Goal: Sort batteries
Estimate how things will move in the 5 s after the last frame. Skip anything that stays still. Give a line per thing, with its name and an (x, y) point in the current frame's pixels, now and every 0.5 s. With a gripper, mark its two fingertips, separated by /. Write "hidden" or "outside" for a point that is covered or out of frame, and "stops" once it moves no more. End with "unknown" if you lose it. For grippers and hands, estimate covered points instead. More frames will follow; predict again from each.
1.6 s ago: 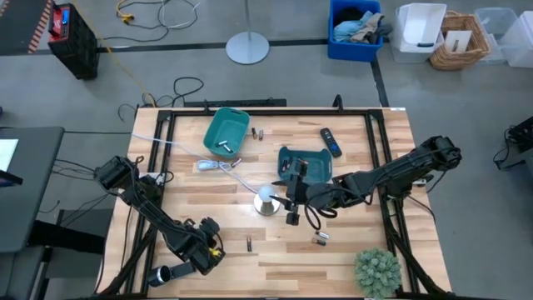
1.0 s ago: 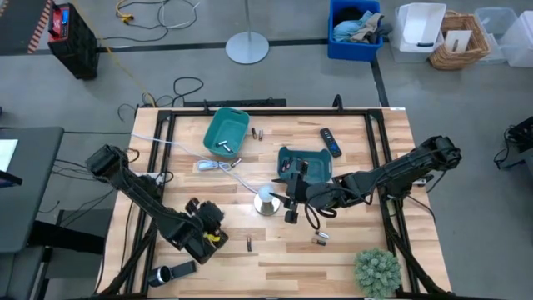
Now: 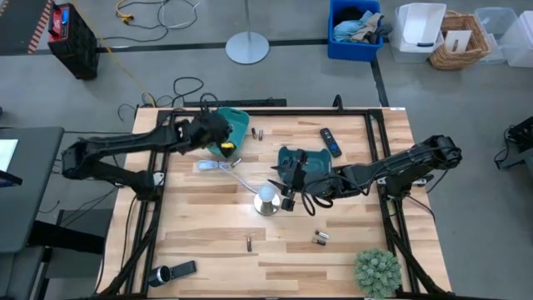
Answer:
robot's left gripper: (230, 127)/(231, 129) (228, 123)/(229, 125) (234, 125)/(238, 128) (239, 124)/(243, 130) (242, 155)/(243, 164) (234, 177)/(235, 187) (228, 197)/(227, 207) (224, 208)/(222, 219) stops
robot's right gripper: (268, 180)/(272, 168) (271, 174)/(275, 162) (273, 174)/(277, 162) (293, 189)/(297, 178) (302, 207)/(305, 196) (282, 215)/(287, 202) (253, 243)/(259, 230) (240, 254)/(249, 243) (244, 248)/(254, 239) stops

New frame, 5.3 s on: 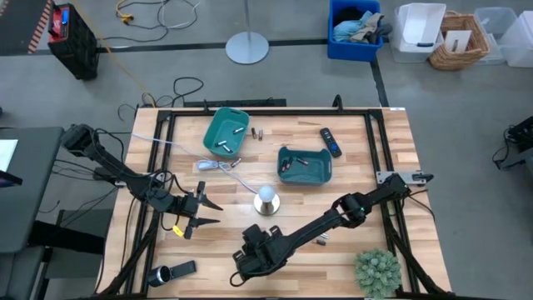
robot's left gripper: (223, 211)/(220, 221) (223, 211)/(220, 221) (223, 211)/(220, 221) (223, 211)/(220, 221) (223, 211)/(220, 221) (224, 205)/(222, 216) (226, 196)/(226, 206) (228, 183)/(229, 193) (229, 171)/(231, 179) (230, 157)/(233, 165) (229, 154)/(232, 161)
robot's right gripper: (249, 244)/(257, 239) (254, 242)/(260, 238) (256, 240)/(257, 239) (253, 239)/(254, 237) (252, 229)/(253, 227) (279, 185)/(280, 183) (296, 161)/(297, 160) (302, 162)/(303, 161) (298, 162)/(301, 159) (292, 159)/(297, 151) (286, 175)/(289, 166)

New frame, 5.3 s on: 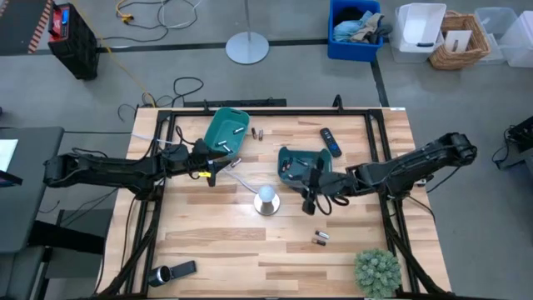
silver and black battery: (236, 163) (236, 163) (236, 163) (236, 163) (236, 163) (236, 163) (237, 163) (238, 165) (239, 167) (238, 156) (235, 144)
robot's left gripper: (229, 154)/(232, 161) (229, 154)/(232, 162) (234, 167)/(236, 175) (235, 166)/(238, 174) (233, 162)/(238, 169) (234, 163)/(239, 169) (235, 166)/(239, 171) (236, 170)/(237, 171) (237, 171)/(238, 173) (240, 166)/(241, 169) (234, 146)/(235, 148)
robot's right gripper: (288, 188)/(291, 179) (295, 200)/(297, 191) (292, 194)/(295, 185) stops

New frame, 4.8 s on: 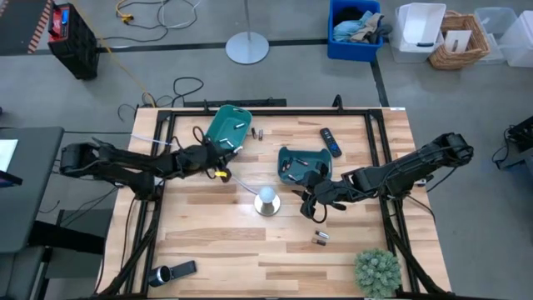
silver and black battery: (237, 149) (231, 137) (228, 132) (234, 135) (239, 137) stops
robot's left gripper: (237, 151)/(238, 153) (230, 139)/(231, 141) (223, 131)/(226, 133) (221, 129)/(227, 134) (222, 129)/(227, 135) (225, 141)/(230, 147) (222, 144)/(226, 150) (223, 147)/(226, 154) (225, 153)/(228, 160) stops
robot's right gripper: (292, 191)/(295, 183) (292, 191)/(295, 183) (292, 191)/(295, 183) (292, 191)/(295, 183) (292, 192)/(295, 183) (292, 191)/(295, 183) (292, 192)/(295, 183) (293, 197)/(296, 188) (299, 213)/(302, 204) (310, 228)/(314, 217) (315, 231)/(321, 220)

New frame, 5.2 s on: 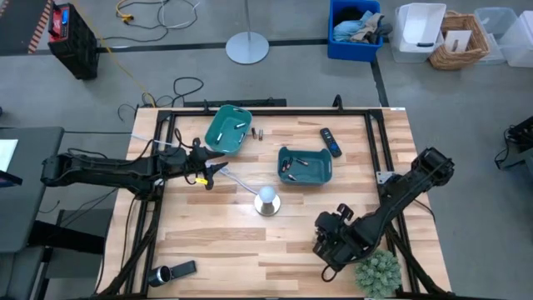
robot's right gripper: (316, 231)/(322, 221) (310, 240)/(315, 230) (314, 243)/(319, 231) (318, 238)/(323, 227) (316, 233)/(320, 222) (317, 234)/(321, 223) (316, 237)/(320, 226) (321, 236)/(325, 226) (321, 235)/(325, 225) (320, 232)/(325, 222) (319, 226)/(321, 221)

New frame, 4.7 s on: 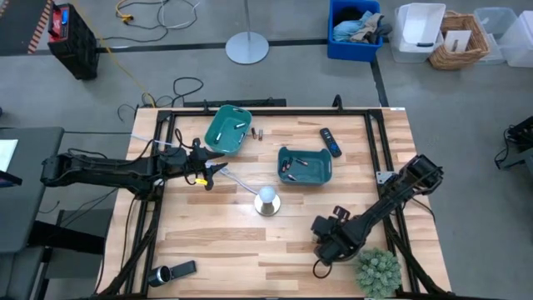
silver and black battery: hidden hidden hidden hidden (297, 208) (269, 177) (251, 153) (241, 134) (223, 119) (219, 137) (227, 138)
robot's left gripper: (225, 155)/(228, 163) (225, 155)/(228, 163) (225, 155)/(228, 163) (225, 155)/(228, 163) (225, 155)/(228, 163) (225, 156)/(228, 164) (226, 158)/(228, 167) (221, 159)/(222, 168) (217, 160)/(218, 169) (212, 159)/(213, 169) (212, 159)/(213, 168)
robot's right gripper: (320, 229)/(324, 221) (318, 224)/(320, 221) (317, 225)/(318, 222) (310, 221)/(311, 219) (298, 211)/(299, 208) (272, 180)/(273, 177) (244, 159)/(245, 156) (240, 136)/(241, 133) (224, 121)/(225, 119) (218, 122)/(220, 118) (222, 120)/(227, 113)

